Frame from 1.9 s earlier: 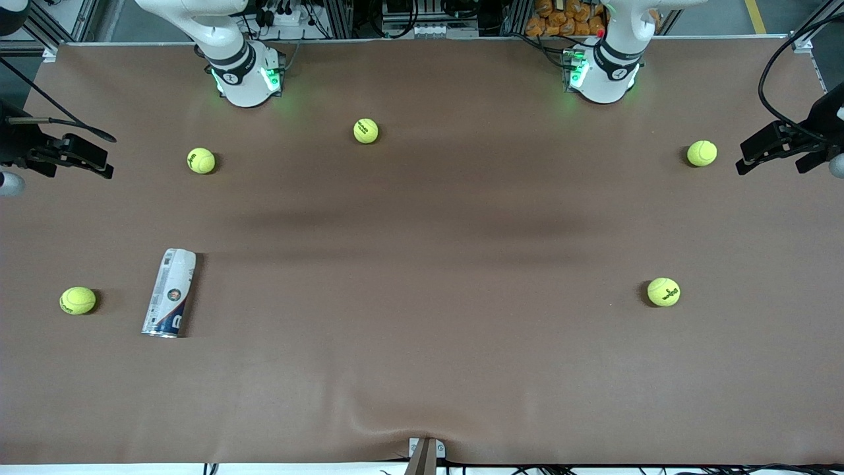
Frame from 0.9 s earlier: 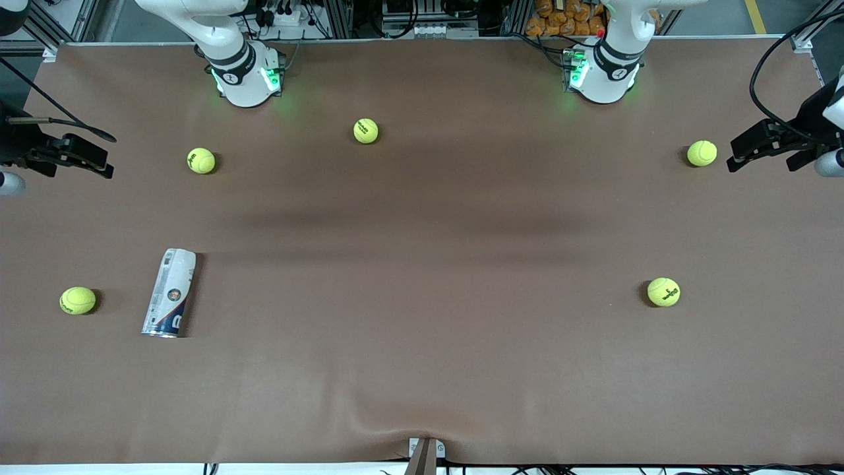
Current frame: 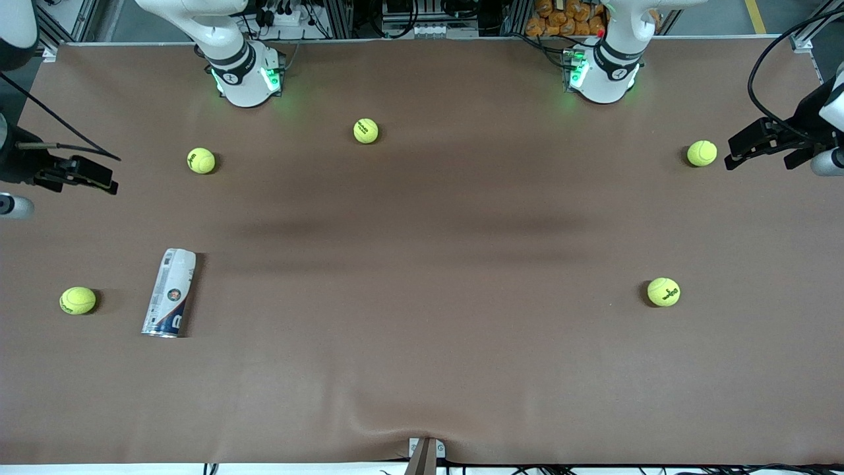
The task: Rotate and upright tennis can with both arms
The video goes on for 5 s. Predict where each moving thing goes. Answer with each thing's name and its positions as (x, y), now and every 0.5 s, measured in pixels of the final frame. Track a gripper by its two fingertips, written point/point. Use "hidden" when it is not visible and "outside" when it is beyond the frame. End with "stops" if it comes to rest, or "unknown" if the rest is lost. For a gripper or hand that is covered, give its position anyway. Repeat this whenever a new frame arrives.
white and blue tennis can: (170, 293) (170, 293) (170, 293) (170, 293) (168, 292) (169, 293) (169, 293) (172, 295) (253, 292) (353, 270) (401, 258)
robot's right gripper: (63, 187)/(114, 189) (72, 225)/(119, 229) (101, 278)/(142, 281) (135, 298)/(172, 298) (142, 299)/(177, 299) (149, 297)/(183, 297) (154, 290)/(187, 290) (162, 294)/(186, 292) (220, 307)/(246, 295) (351, 273)/(370, 252) (405, 267)/(409, 242)

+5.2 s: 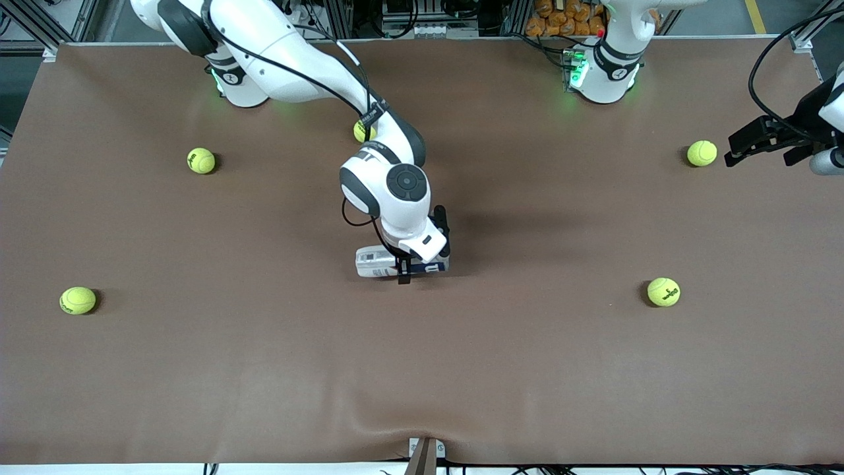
robot's left gripper: (729, 162)/(784, 161) (729, 162)/(783, 160) (728, 162)/(782, 161) (716, 165)/(768, 164) (679, 175)/(720, 179) (639, 211)/(670, 215) (589, 245)/(607, 252) (542, 256)/(553, 264) (503, 264)/(509, 270) (474, 267)/(480, 273) (459, 263)/(464, 266)
robot's right gripper: (402, 276)/(400, 250) (401, 277)/(397, 251) (402, 282)/(398, 249) (387, 263)/(387, 226) (253, 301)/(278, 260) (126, 277)/(174, 244) (70, 222)/(126, 208) (39, 171)/(98, 169) outside/(54, 136) (16, 130)/(70, 136) (25, 131)/(79, 135)

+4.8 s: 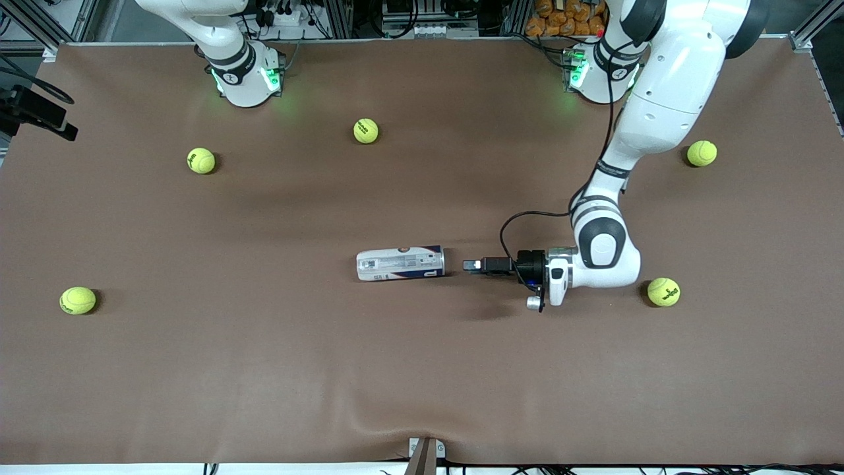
white and blue tennis can: (401, 264) (401, 264) (401, 264) (401, 264) (400, 268) (396, 265) (405, 260) (421, 254) (430, 240) (425, 216) (422, 211)
robot's left gripper: (463, 267)/(469, 270) (456, 261)/(461, 263) (437, 256)/(443, 258) (431, 258)/(435, 260) (433, 263)/(434, 263) (428, 266)/(429, 266) (433, 260)/(434, 260) (437, 256)/(438, 256) (432, 239)/(434, 238) (421, 211)/(422, 210) (415, 204)/(417, 203)
robot's right gripper: (19, 131)/(73, 136) (31, 133)/(85, 136) (40, 136)/(93, 139) (45, 138)/(98, 140) (51, 139)/(105, 140) (52, 140)/(106, 141) (55, 140)/(108, 141) (56, 140)/(110, 141) stops

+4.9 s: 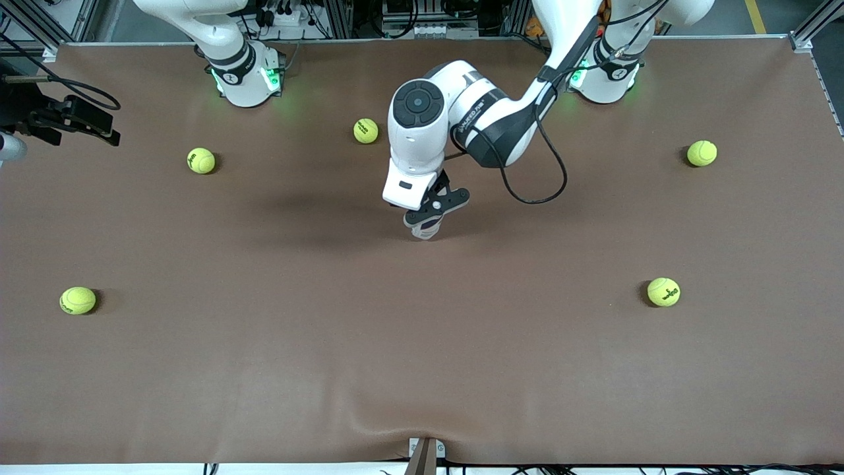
robot's left gripper: (416, 204)/(418, 203) (415, 204)/(417, 203) (411, 207)/(422, 202) (399, 207)/(424, 196) (404, 201)/(443, 184) (464, 227)/(506, 209) (531, 256)/(572, 234) (604, 265)/(645, 242) (666, 232)/(714, 214) (691, 163)/(744, 147) (735, 172)/(791, 161)

